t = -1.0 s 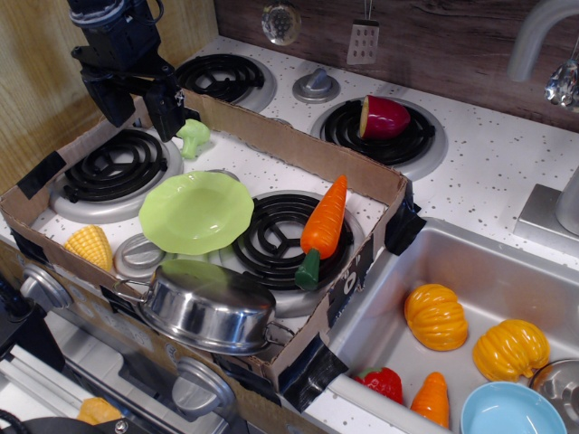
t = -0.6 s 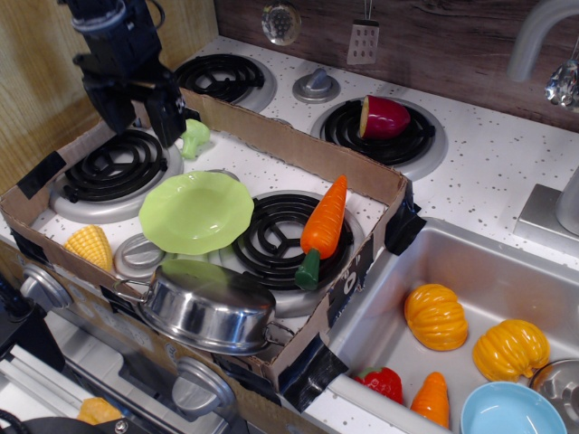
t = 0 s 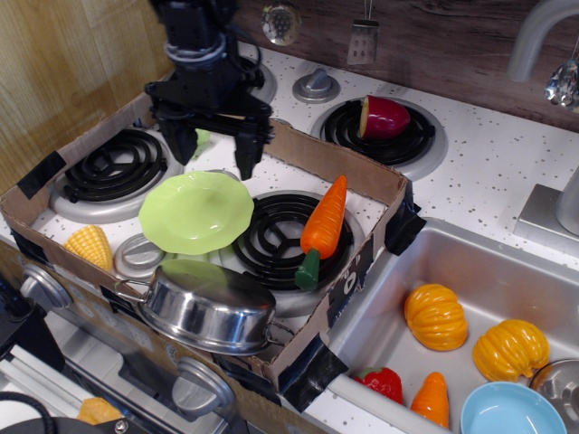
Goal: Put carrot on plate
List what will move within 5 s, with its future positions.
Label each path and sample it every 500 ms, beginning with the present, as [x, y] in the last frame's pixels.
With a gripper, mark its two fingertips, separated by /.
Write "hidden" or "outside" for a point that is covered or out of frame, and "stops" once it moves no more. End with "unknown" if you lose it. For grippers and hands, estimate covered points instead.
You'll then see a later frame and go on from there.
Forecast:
orange toy carrot with green stem: [323, 231] [323, 231] [323, 231] [320, 230] [314, 228] [304, 219] [274, 181] [230, 152] [199, 158] [184, 176] [181, 215]
black robot gripper: [184, 164]/[246, 178] [241, 196]/[312, 208] [244, 211]/[317, 224] [254, 223]/[323, 235] [270, 233]/[329, 243] [277, 233]/[328, 242] [253, 195]/[298, 206] [211, 165]/[253, 178] [179, 170]/[221, 184] [163, 186]/[206, 201] [155, 183]/[214, 201]

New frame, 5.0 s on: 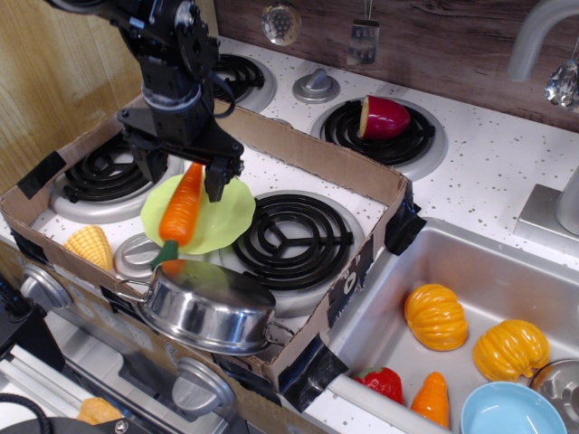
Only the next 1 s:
orange toy carrot with green stem: [181, 215] [206, 217] [215, 219]
black robot gripper: [155, 183]/[214, 201] [145, 166]/[207, 184] [155, 80]/[226, 108]

